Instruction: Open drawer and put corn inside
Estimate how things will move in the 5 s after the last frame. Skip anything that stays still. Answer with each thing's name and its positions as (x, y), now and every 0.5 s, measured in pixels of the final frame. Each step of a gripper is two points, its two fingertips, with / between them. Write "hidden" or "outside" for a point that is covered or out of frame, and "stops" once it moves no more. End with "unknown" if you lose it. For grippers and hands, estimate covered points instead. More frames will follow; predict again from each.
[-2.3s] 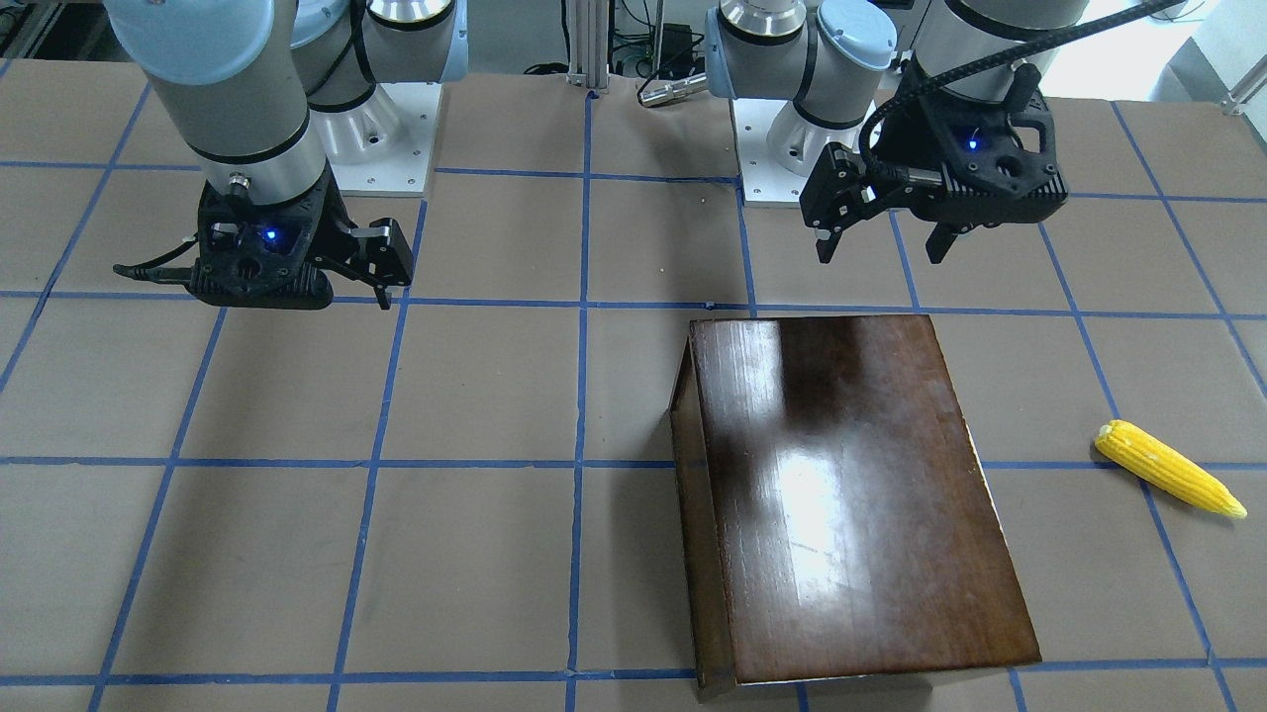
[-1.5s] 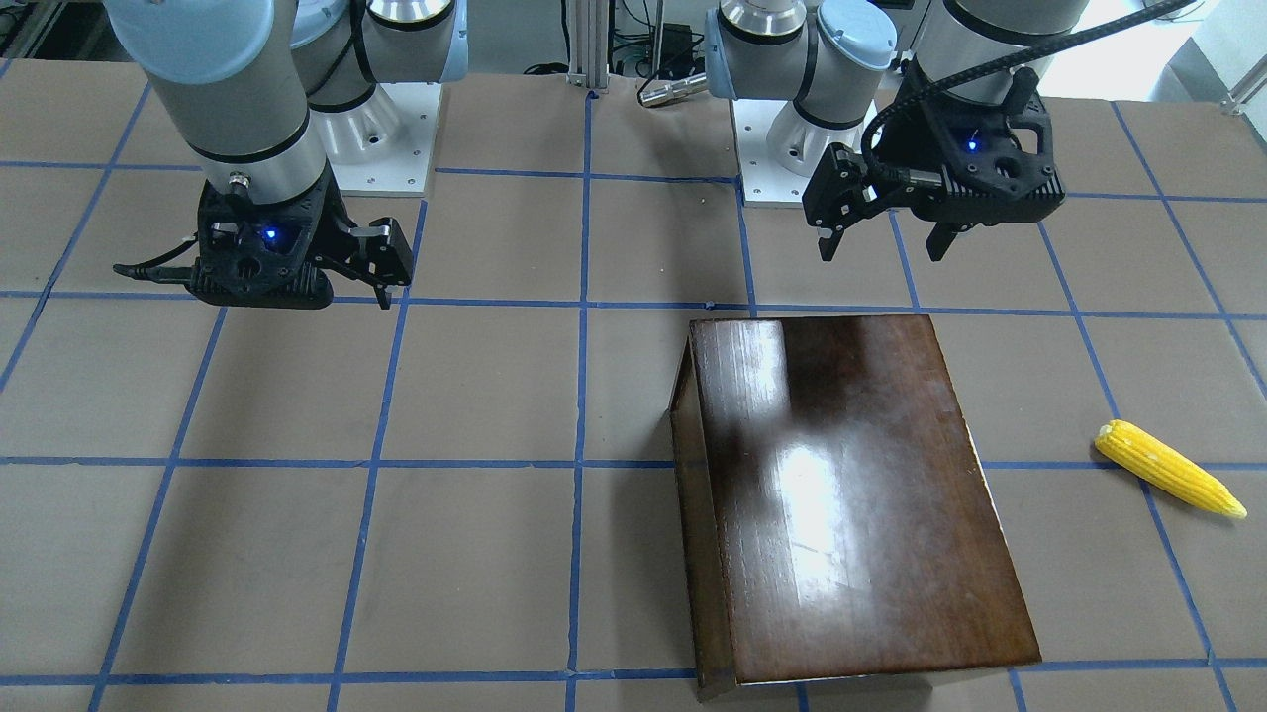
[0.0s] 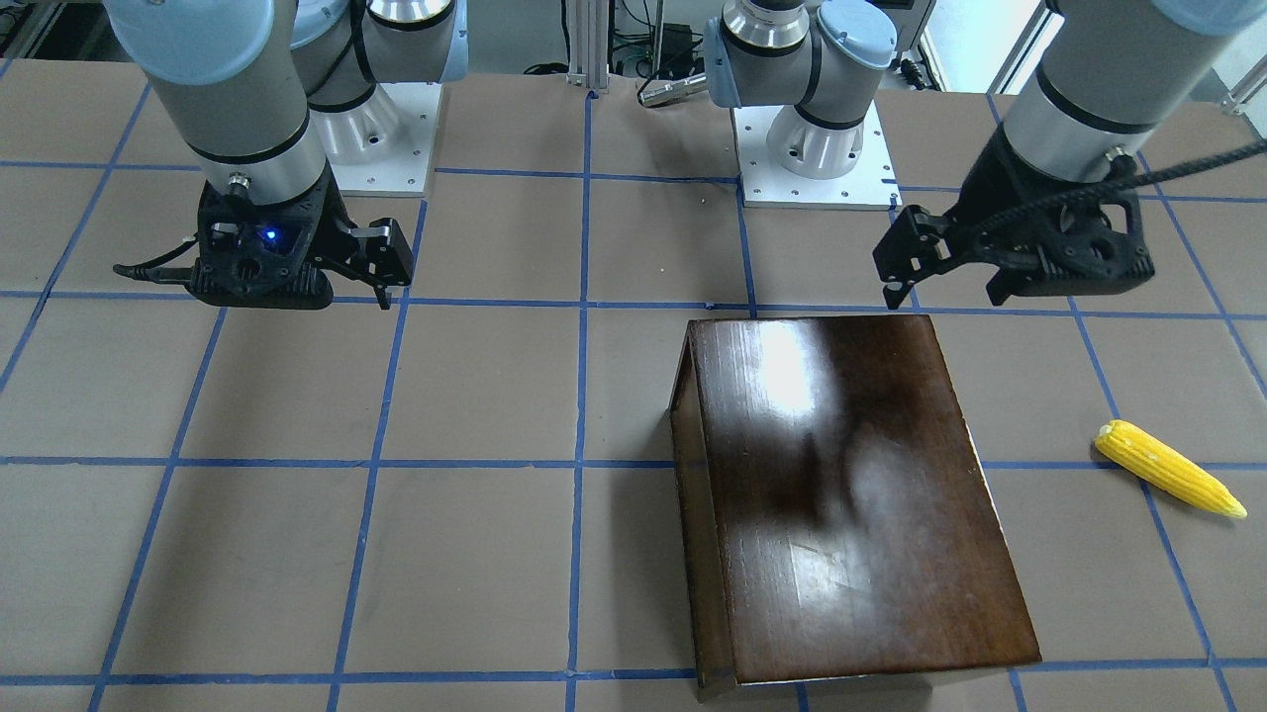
robot's left gripper: (984, 299)/(889, 302) (1059, 347)/(977, 352) (1084, 390)/(1013, 388) (1073, 441)/(1008, 436) (1054, 469)/(993, 465) (1038, 485)/(981, 481) (1030, 490)/(974, 486) (1020, 490)/(965, 485) stops

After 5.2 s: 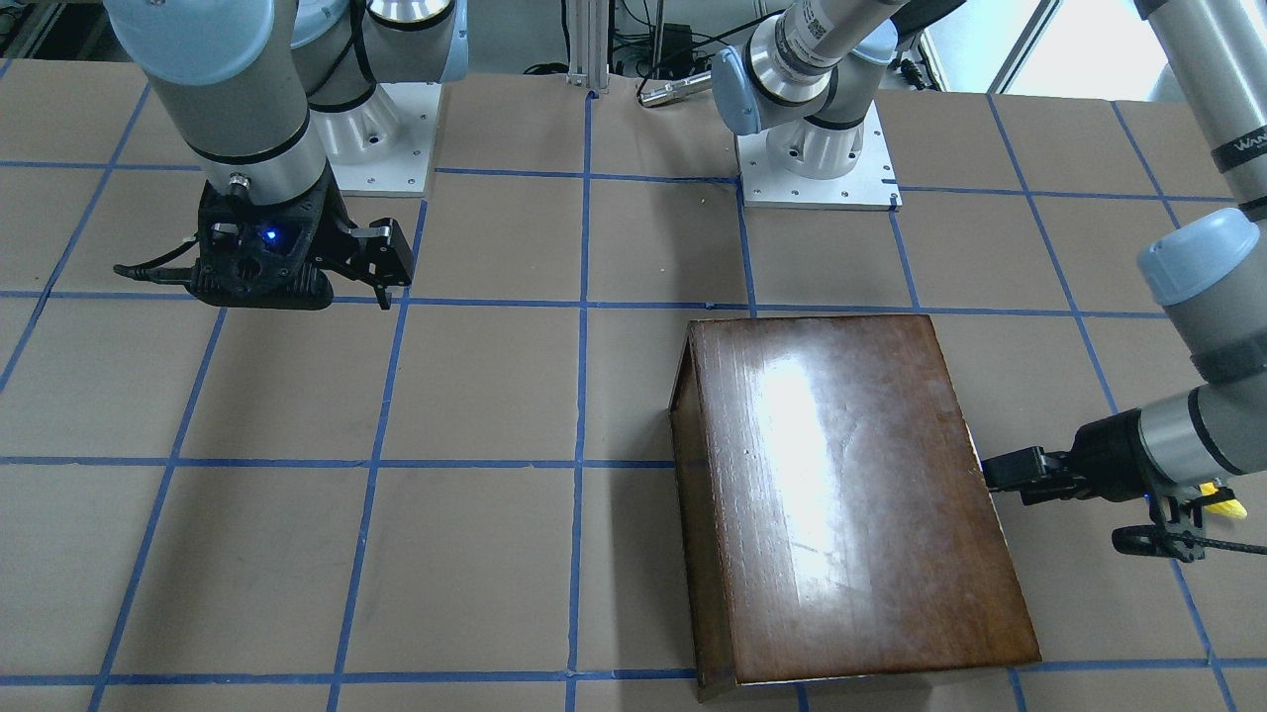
wooden drawer: hidden hidden (870, 490) (883, 490) (906, 490) (922, 490) (937, 490) (949, 490) (960, 490) stops
robot's left gripper: (1015, 496)/(961, 489) (1018, 497)/(964, 491) (1026, 501)/(972, 496) (1042, 502)/(986, 498) (1064, 500)/(1007, 497) (1082, 494)/(1026, 494) (1101, 486)/(1044, 487) (1111, 482)/(1054, 484) (1121, 478)/(1065, 481) stops

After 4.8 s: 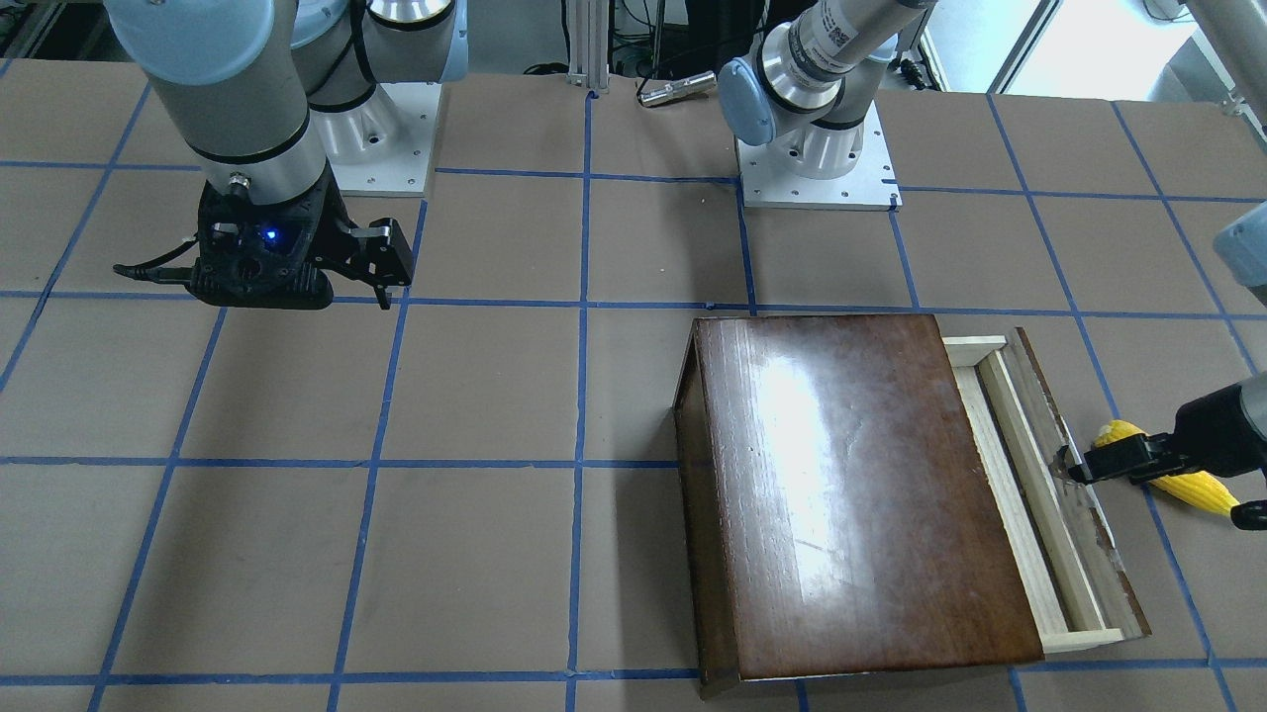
robot's left gripper: (1123, 477)/(1067, 480) (1131, 475)/(1076, 478) (1136, 474)/(1081, 478) (1158, 473)/(1102, 477) (1213, 459)/(1152, 467) (1233, 441)/(1170, 452) (1212, 455)/(1152, 466) (1198, 459)/(1141, 471) (1190, 453)/(1137, 468) (1181, 453)/(1132, 468) (1161, 460)/(1136, 468)

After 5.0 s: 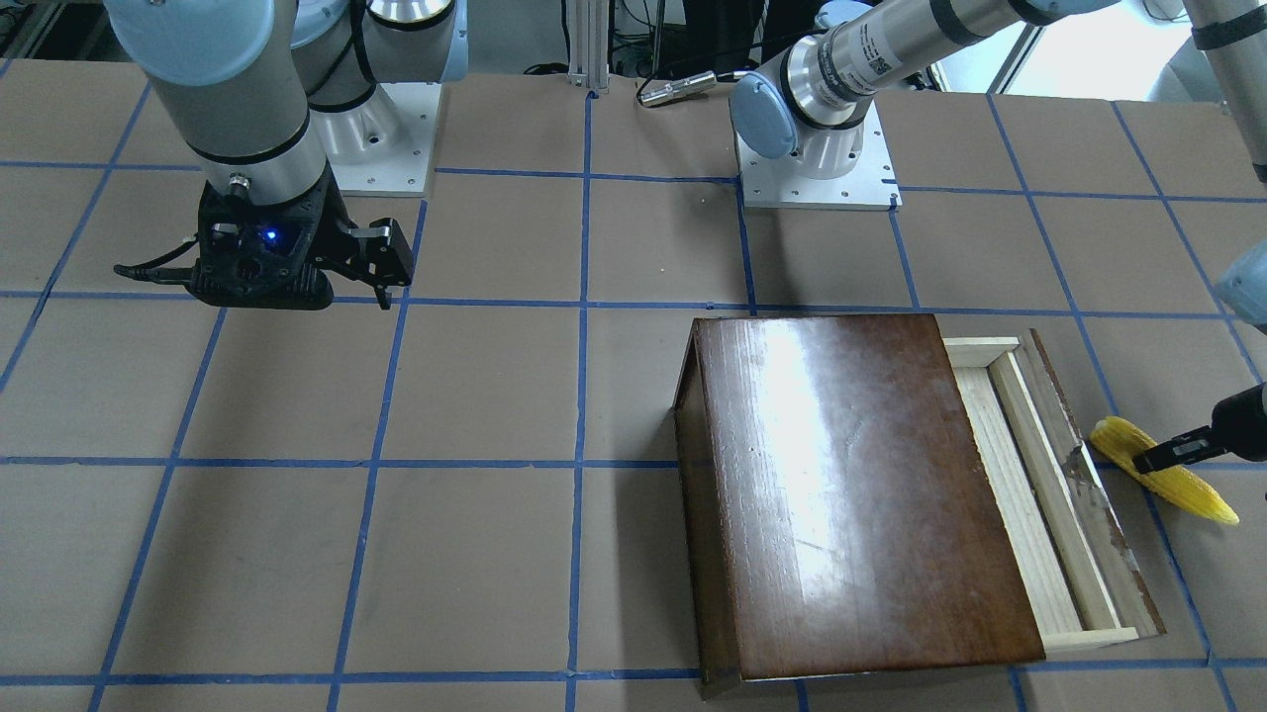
yellow corn cob: (1162, 469) (1174, 470) (1186, 469) (1208, 450) (1229, 431) (1159, 435) (1079, 441) (1054, 450) (1033, 458) (1014, 466) (996, 474)
robot's left gripper: (1160, 460)/(1136, 468) (1157, 463)/(1143, 467) (1180, 461)/(1165, 465) (1216, 448)/(1202, 450) (1249, 429)/(1233, 431) (1172, 421)/(1154, 420) (1080, 423)/(1061, 418) (1051, 433)/(1033, 426) (1054, 436)/(1022, 425) (1099, 432)/(1018, 404) (1092, 391)/(1003, 365)

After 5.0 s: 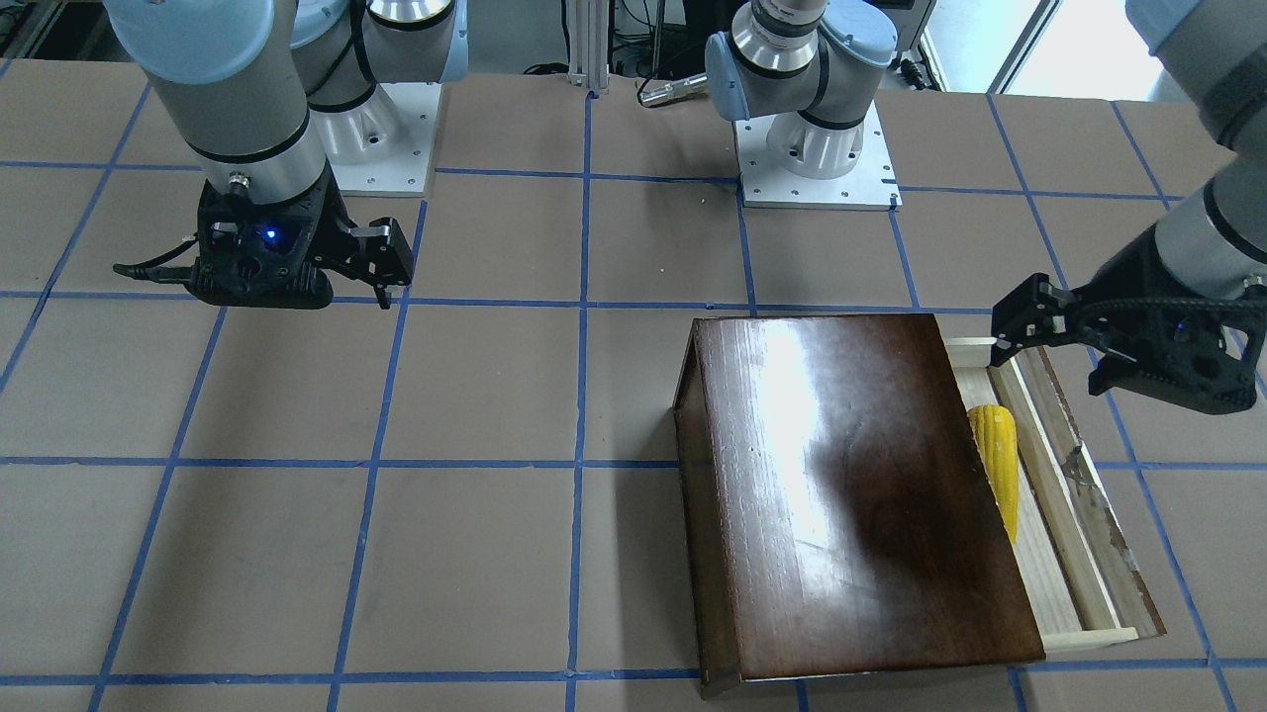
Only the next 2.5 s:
robot's left gripper: (1084, 387)/(995, 361) (967, 336)/(872, 328) (903, 259)/(806, 263) (897, 232)/(801, 231) (930, 239)/(829, 231) (935, 238)/(834, 232)

